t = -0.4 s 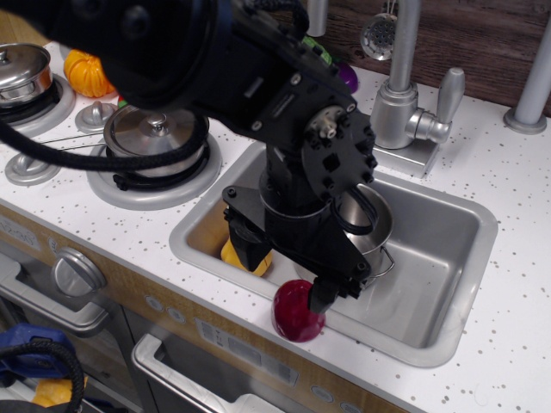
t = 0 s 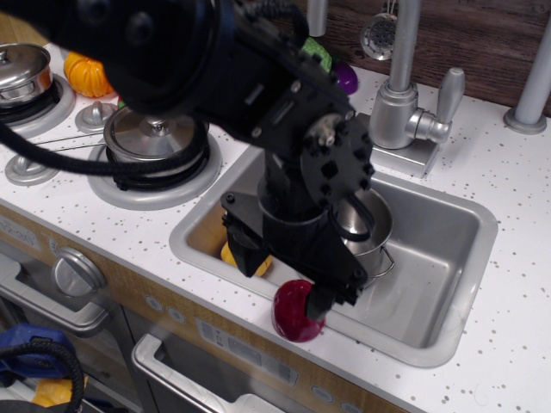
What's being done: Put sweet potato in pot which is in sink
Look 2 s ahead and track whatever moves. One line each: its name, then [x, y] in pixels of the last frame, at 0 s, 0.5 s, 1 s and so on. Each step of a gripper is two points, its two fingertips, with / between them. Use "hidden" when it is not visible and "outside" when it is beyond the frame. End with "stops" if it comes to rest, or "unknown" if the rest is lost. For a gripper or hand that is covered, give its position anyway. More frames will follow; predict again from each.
dark red sweet potato: [298, 311] [296, 309] [288, 307] [294, 262] [317, 208]
black robot gripper: [248, 276]/[313, 318] [257, 287]/[316, 325] [257, 295]/[311, 328] [268, 255]/[319, 286] [294, 200]/[343, 232]

